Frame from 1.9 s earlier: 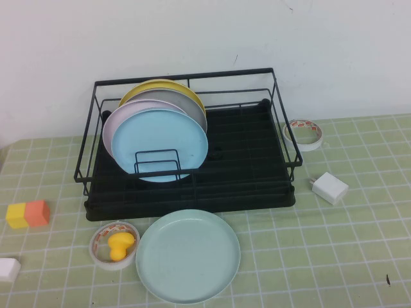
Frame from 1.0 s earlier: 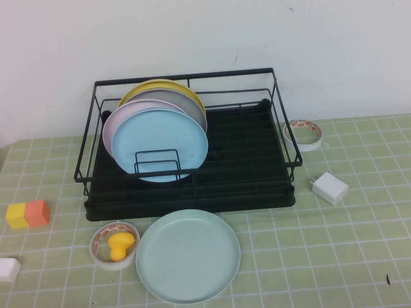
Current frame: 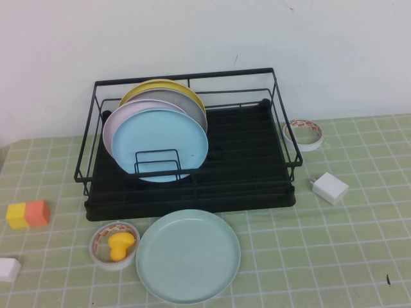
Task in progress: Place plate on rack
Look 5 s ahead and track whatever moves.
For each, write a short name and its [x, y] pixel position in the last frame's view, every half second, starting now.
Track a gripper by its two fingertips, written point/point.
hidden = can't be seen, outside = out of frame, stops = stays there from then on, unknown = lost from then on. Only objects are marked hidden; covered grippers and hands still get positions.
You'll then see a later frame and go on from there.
pale green plate: [188, 256] [188, 256] [188, 256] [188, 256] [189, 261] [192, 273] [185, 282] [140, 282] [104, 271] [102, 214] [101, 157]
robot's left gripper: outside outside outside outside outside outside [16, 307]/[16, 307] outside/[70, 299] [60, 296]/[71, 293] outside/[4, 216] [61, 129]/[68, 137]
robot's right gripper: outside outside outside [311, 231]/[312, 230] [228, 241]/[243, 235] [229, 255]/[244, 250] [235, 262]/[236, 261] [200, 216]/[200, 216] [153, 213]/[154, 211] [178, 199]/[182, 157] [298, 188]/[298, 187]

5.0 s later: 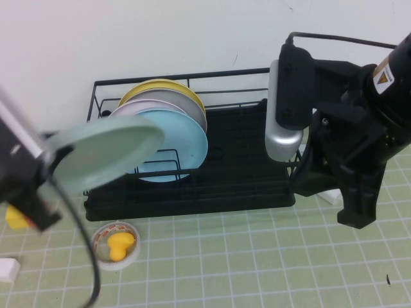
pale green plate: [101, 157] [155, 127] [157, 130] [157, 136] [157, 145] [159, 156] stops
robot's left gripper: [61, 129]/[68, 137] [136, 95]/[140, 102] [142, 100]/[145, 107] [140, 82]/[143, 90] [136, 116]/[139, 123] [142, 124]/[150, 142] [122, 94]/[129, 103] outside outside outside outside
robot's right gripper: [298, 188]/[298, 187] [325, 172]/[325, 171] [334, 165]/[334, 165] [336, 164]/[336, 163] [334, 161]/[334, 161] [333, 159]/[333, 159] [342, 164]/[342, 163] [407, 203]/[407, 203] outside outside outside

